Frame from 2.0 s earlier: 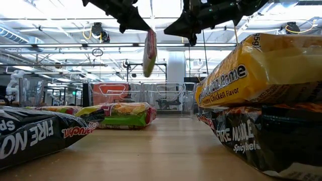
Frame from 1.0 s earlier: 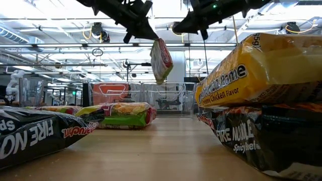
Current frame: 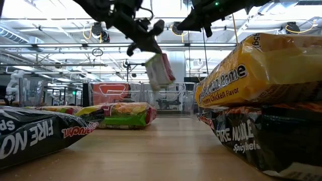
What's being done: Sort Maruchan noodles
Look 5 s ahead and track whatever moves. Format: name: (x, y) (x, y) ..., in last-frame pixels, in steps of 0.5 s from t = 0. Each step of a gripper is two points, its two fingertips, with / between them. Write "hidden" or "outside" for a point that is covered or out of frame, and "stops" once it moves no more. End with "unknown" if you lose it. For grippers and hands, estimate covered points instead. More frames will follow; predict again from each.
green and pink ramen packet: (160, 71) (168, 75) (165, 79) (160, 81) (160, 90) (163, 96) stops
robot's left gripper: (162, 53)/(162, 53) (170, 58)/(170, 58) (167, 59)/(167, 59) (162, 62)/(162, 62) (163, 72)/(163, 72) (162, 76)/(163, 76) (160, 76)/(160, 76) (161, 76)/(161, 76) (162, 77)/(162, 77) (161, 77)/(161, 77) (160, 80)/(160, 80)
robot's right gripper: (177, 28)/(177, 28) (177, 29)/(177, 29) (178, 29)/(178, 29) (178, 29)/(178, 29) (186, 17)/(186, 17) (192, 18)/(192, 18) (192, 19)/(192, 19) (192, 33)/(192, 33) (186, 59)/(186, 59) (187, 62)/(187, 62) (187, 62)/(187, 62)

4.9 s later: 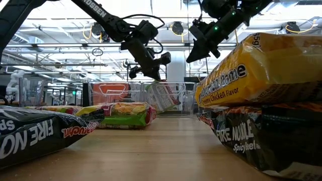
green and pink ramen packet: (163, 97) (163, 96) (163, 96) (167, 97) (171, 99) stops
robot's left gripper: (160, 80)/(160, 80) (162, 77)/(162, 77) (164, 76)/(164, 76) (165, 75)/(166, 74) (169, 71)/(171, 69) (161, 35)/(162, 33) (124, 13)/(124, 11) (96, 5)/(94, 2) outside stops
robot's right gripper: (187, 62)/(187, 62) (186, 62)/(186, 62) (186, 62)/(186, 62) (186, 62)/(186, 62) (187, 52)/(187, 52) (207, 27)/(207, 27) (213, 20)/(213, 20) (220, 13)/(220, 13) (229, 12)/(228, 14) (256, 5)/(253, 14) (271, 17)/(266, 28)

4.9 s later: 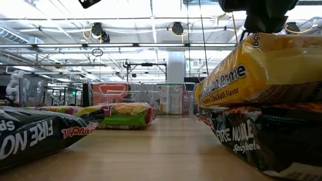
yellow creamy chicken ramen packet: (266, 72) (266, 72) (266, 72) (266, 72) (266, 72) (266, 72) (266, 73) (266, 73) (262, 77) (257, 80) (253, 83)
robot's left gripper: outside outside outside outside outside outside outside outside outside outside (96, 4)/outside
robot's right gripper: (273, 17)/(269, 28) (273, 48)/(268, 58) (280, 69)/(276, 79) (274, 71)/(270, 81) (259, 79)/(255, 87) (287, 79)/(282, 88) (288, 81)/(282, 90) (280, 80)/(277, 90) (278, 86)/(278, 86) (242, 70)/(242, 70) (233, 63)/(233, 63)

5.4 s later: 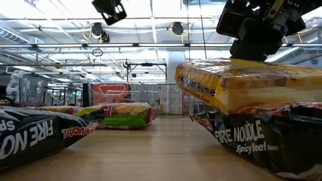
yellow creamy chicken ramen packet: (251, 84) (249, 83) (248, 82) (247, 82) (246, 81) (245, 81) (244, 81) (244, 80) (245, 80) (245, 79) (239, 73)
robot's left gripper: (113, 15)/(110, 11) (133, 44)/(131, 42) (156, 29)/(153, 27) (165, 40)/(163, 38) (165, 40)/(163, 37) (168, 52)/(166, 49) (170, 52)/(167, 50) (168, 63)/(164, 61) (172, 62)/(169, 60) (172, 65)/(172, 65) (181, 61)/(181, 61)
robot's right gripper: (229, 64)/(229, 64) (226, 59)/(226, 59) (226, 59)/(226, 59) (226, 58)/(226, 58) (225, 58)/(225, 58) (223, 55)/(223, 55) (223, 54)/(223, 54) (223, 54)/(223, 54) (223, 53)/(223, 53) (221, 50)/(221, 50) (223, 36)/(223, 36)

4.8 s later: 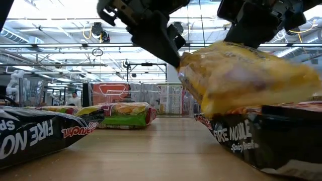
yellow creamy chicken ramen packet: (244, 78) (231, 66) (235, 58) (222, 48) (211, 43) (208, 50) (209, 56) (217, 62) (216, 66) (214, 68) (199, 74)
black Fire Noodle spicy beef packet: (271, 138) (260, 133) stops
robot's left gripper: (177, 66)/(177, 66) (198, 42)/(198, 42) (206, 40)/(206, 40) (215, 19)/(215, 19) (214, 12)/(214, 12) (206, 24)/(206, 24) (202, 28)/(202, 28) (201, 37)/(201, 37) (203, 49)/(203, 49) (201, 51)/(201, 51) (195, 54)/(195, 54)
robot's right gripper: (222, 41)/(222, 41) (223, 27)/(223, 27) (219, 27)/(219, 27) (219, 21)/(219, 21) (219, 26)/(219, 26) (215, 33)/(215, 33) (214, 40)/(214, 40) (217, 44)/(217, 44) (218, 47)/(218, 47) (220, 51)/(220, 51) (220, 55)/(220, 55)

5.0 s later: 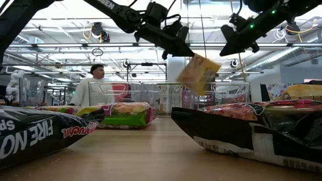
yellow creamy chicken ramen packet: (199, 74) (197, 76) (200, 75) (203, 74) (207, 73) (213, 78) (210, 80) (208, 80) (207, 85) (206, 90) (207, 91)
robot's left gripper: (195, 54)/(195, 54) (195, 55)/(195, 55) (198, 66)/(198, 66) (200, 55)/(200, 55) (204, 51)/(204, 51) (210, 57)/(210, 57) (205, 60)/(205, 60) (206, 59)/(206, 59) (208, 69)/(208, 69) stops
robot's right gripper: (220, 55)/(220, 55) (222, 58)/(222, 58) (225, 51)/(225, 51) (227, 47)/(227, 47) (226, 45)/(226, 45) (232, 34)/(232, 34) (232, 32)/(232, 32) (231, 32)/(231, 32) (231, 32)/(231, 32) (231, 32)/(231, 32) (232, 48)/(232, 48)

